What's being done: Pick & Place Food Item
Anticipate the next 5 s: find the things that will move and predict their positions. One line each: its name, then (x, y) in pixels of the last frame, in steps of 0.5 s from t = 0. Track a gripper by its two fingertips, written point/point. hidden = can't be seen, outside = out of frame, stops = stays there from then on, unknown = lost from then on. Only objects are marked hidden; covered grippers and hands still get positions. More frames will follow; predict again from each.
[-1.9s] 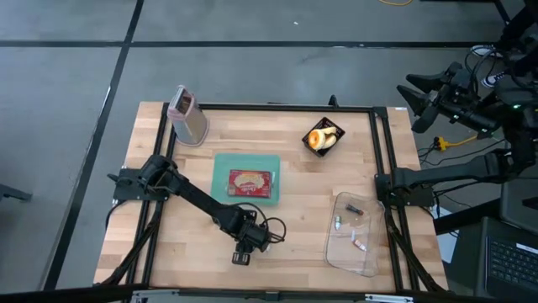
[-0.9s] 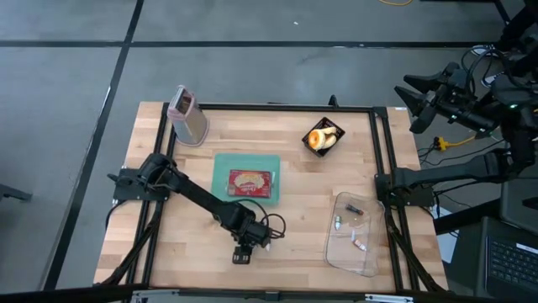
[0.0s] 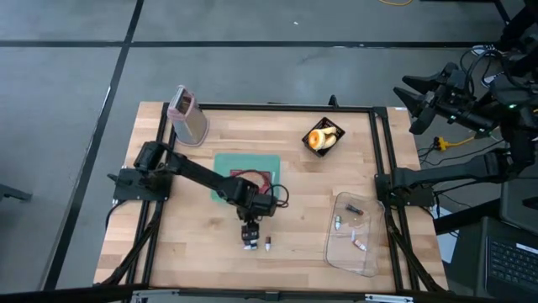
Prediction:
small blue bottle with white cap: (248, 244) hidden hidden hidden hidden hidden hidden hidden hidden (245, 258) hidden
robot's left gripper: (252, 221)/(253, 233) (249, 230)/(251, 242) (249, 233)/(251, 245) (249, 232)/(252, 244) (246, 236)/(249, 246) (244, 239)/(248, 250) (244, 237)/(248, 247) (245, 242)/(247, 245) (245, 246)/(247, 250) (244, 242)/(249, 252) (236, 252)/(240, 264)

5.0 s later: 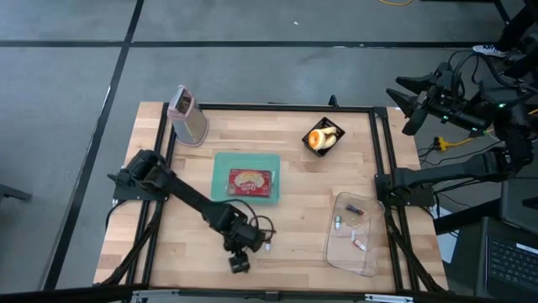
small black bottle with white cap: hidden hidden hidden hidden hidden (314, 174) (329, 189) (344, 204) (355, 218) (365, 232) (367, 235)
robot's left gripper: (236, 252)/(240, 264) (246, 234)/(256, 242) (247, 237)/(256, 244) (252, 240)/(253, 241) (274, 210)/(276, 211) (318, 166)/(319, 166) (355, 191)/(355, 192) (345, 215)/(345, 216) (349, 207)/(349, 210) (359, 179)/(358, 182) (312, 89)/(317, 98)
robot's right gripper: (387, 90)/(394, 78) (381, 93)/(388, 81) (381, 93)/(388, 81) (382, 91)/(389, 79) (382, 92)/(389, 80) (382, 91)/(389, 80) (382, 91)/(389, 79) (381, 91)/(388, 79) (375, 92)/(382, 81) (374, 88)/(381, 76) (374, 85)/(381, 72)

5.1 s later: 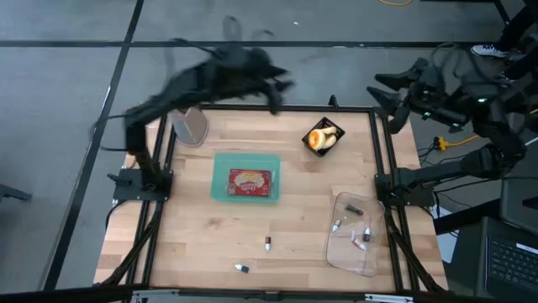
small brown bottle with white cap: (267, 243) (267, 243) (267, 243) (267, 243) (267, 243) hidden hidden hidden hidden hidden (285, 165)
robot's left gripper: (288, 74)/(295, 84) (199, 77)/(209, 85) (208, 105)/(211, 114) (203, 127)/(203, 132) (211, 143)/(210, 150) (210, 161)/(205, 167) (209, 168)/(204, 174) stops
robot's right gripper: (367, 87)/(373, 75) (299, 113)/(305, 105) (266, 135)/(274, 133) (275, 193)/(288, 189) (263, 228)/(276, 228) (267, 236)/(279, 239) (263, 241)/(275, 244) (263, 245)/(273, 246) (264, 242)/(267, 242) (251, 208)/(254, 209) (276, 170)/(280, 171)

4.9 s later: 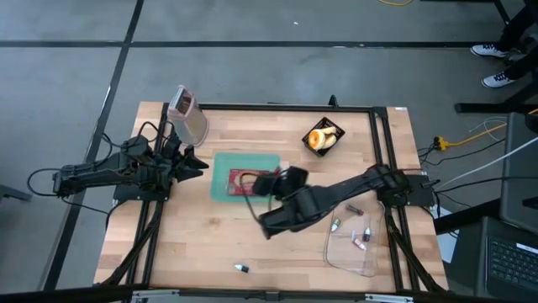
small brown bottle with white cap: (281, 167) (303, 157) hidden hidden hidden hidden (341, 228) (341, 228) (341, 228) (341, 228) hidden
robot's left gripper: (209, 168)/(205, 173) (210, 165)/(206, 170) (210, 161)/(207, 166) (210, 160)/(207, 164) (212, 168)/(208, 174) (211, 186)/(207, 195) (244, 211)/(241, 220) (254, 235)/(252, 245) (260, 228)/(258, 238) (253, 226)/(251, 236) (252, 226)/(250, 236)
robot's right gripper: (270, 173)/(274, 174) (294, 162)/(298, 163) (330, 203)/(334, 203) (359, 230)/(365, 230) (353, 231)/(368, 230) (323, 204)/(336, 203) (319, 173)/(330, 169) (358, 194)/(360, 185) (350, 189)/(352, 183) (329, 182)/(335, 175) (303, 224)/(293, 201)

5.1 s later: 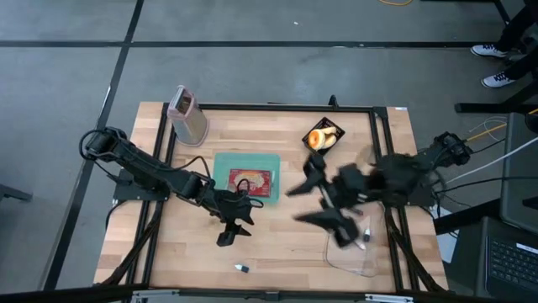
small blue bottle with white cap: (242, 268) (242, 268) hidden hidden hidden hidden hidden (319, 213) (343, 227) (351, 236) (345, 243)
robot's left gripper: (253, 225)/(251, 235) (239, 235)/(237, 246) (241, 261)/(238, 273) (246, 268)/(243, 280) (243, 266)/(241, 274) (242, 263)/(241, 267) (278, 242)/(277, 245) (321, 213)/(320, 217) (348, 225)/(347, 229) (355, 236)/(354, 240) (362, 231)/(358, 240)
robot's right gripper: (297, 220)/(288, 197) (293, 208)/(289, 186) (298, 204)/(294, 182) (295, 198)/(292, 176) (295, 198)/(292, 176) (294, 196)/(291, 174) (304, 190)/(299, 167) (304, 185)/(300, 162) stops

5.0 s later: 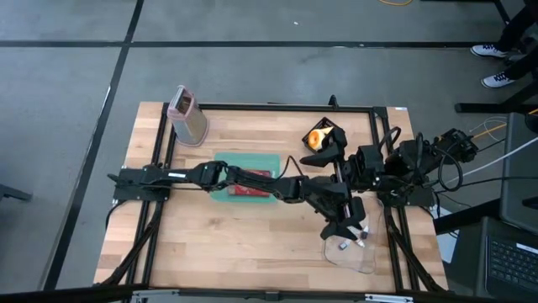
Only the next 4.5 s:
robot's left gripper: (362, 231)/(358, 240) (355, 181)/(349, 191) (287, 113)/(279, 122) (171, 132)/(150, 141) (133, 154)/(113, 166) (125, 158)/(109, 170) (157, 179)/(145, 190) (179, 196)/(168, 204) (193, 196)/(184, 204) (205, 198)/(198, 207)
robot's right gripper: (303, 183)/(300, 160) (345, 187)/(339, 162) (363, 197)/(356, 171) (364, 198)/(354, 175) (361, 206)/(352, 182) (369, 225)/(351, 205) (332, 195)/(321, 181) (360, 175)/(352, 161) (348, 182)/(342, 171) (341, 188)/(337, 177)

